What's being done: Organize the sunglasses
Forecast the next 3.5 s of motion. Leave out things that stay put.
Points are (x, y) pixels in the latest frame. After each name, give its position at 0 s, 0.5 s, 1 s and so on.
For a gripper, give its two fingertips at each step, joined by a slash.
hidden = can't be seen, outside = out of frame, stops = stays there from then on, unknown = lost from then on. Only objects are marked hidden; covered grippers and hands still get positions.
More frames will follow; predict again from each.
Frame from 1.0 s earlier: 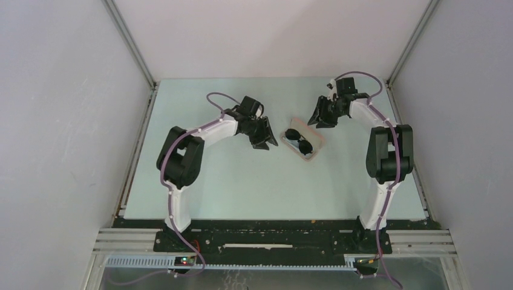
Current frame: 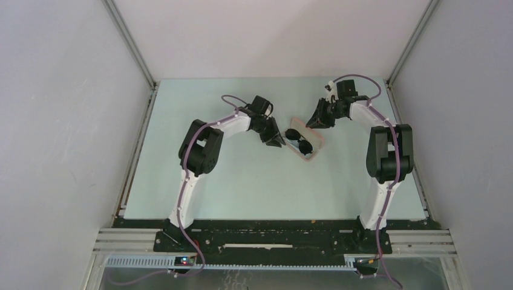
robot's left gripper: (282, 146)/(285, 144) (284, 146)/(285, 145) (284, 146)/(285, 145) (286, 144)/(287, 143) (282, 144)/(283, 143) (266, 139)/(268, 139) (249, 146)/(254, 146) (228, 136)/(234, 135)
robot's right gripper: (307, 126)/(309, 127) (306, 126)/(308, 127) (303, 127)/(305, 128) (296, 140)/(297, 141) (298, 133)/(303, 135) (296, 141)/(314, 139) (296, 149)/(315, 144) (302, 151)/(322, 147)

